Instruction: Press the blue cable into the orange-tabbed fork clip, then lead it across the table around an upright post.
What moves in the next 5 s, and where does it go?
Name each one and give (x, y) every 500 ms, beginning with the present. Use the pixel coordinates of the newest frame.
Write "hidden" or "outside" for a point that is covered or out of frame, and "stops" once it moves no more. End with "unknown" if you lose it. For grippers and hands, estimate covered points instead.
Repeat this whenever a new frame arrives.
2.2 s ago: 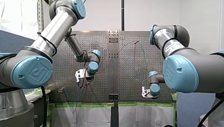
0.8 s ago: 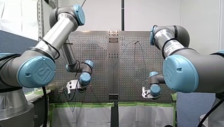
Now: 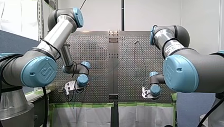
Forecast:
blue cable: (107, 74) (107, 75) (107, 76) (107, 75) (106, 74) (106, 74) (106, 73) (106, 72) (107, 72) (108, 71) (108, 70)
robot's left gripper: (79, 88) (79, 89) (83, 91) (82, 89) (80, 90) (79, 92) (79, 90) (80, 89) (79, 88) stops
robot's right gripper: (154, 97) (155, 97) (155, 97) (155, 97) (155, 97) (155, 97) (156, 97) (156, 97) (158, 97) (161, 97) (164, 97)

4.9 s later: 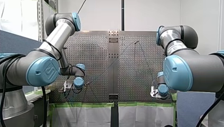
blue cable: (108, 70) (109, 69) (110, 68) (111, 67) (111, 69) (111, 71) (111, 72) (111, 73) stops
robot's left gripper: (79, 87) (79, 86) (79, 87) (78, 87) (78, 89) (79, 93) (79, 88) (80, 86) (84, 86) stops
robot's right gripper: (164, 97) (166, 97) (169, 100) stops

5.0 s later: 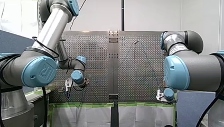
robot's left gripper: (84, 85) (85, 86) (89, 82) (92, 76) (94, 68) (96, 59) (105, 59) (111, 65) stops
robot's right gripper: (170, 101) (170, 101) (170, 101) (169, 101) (167, 100) (166, 100) (166, 100) (165, 99) stops

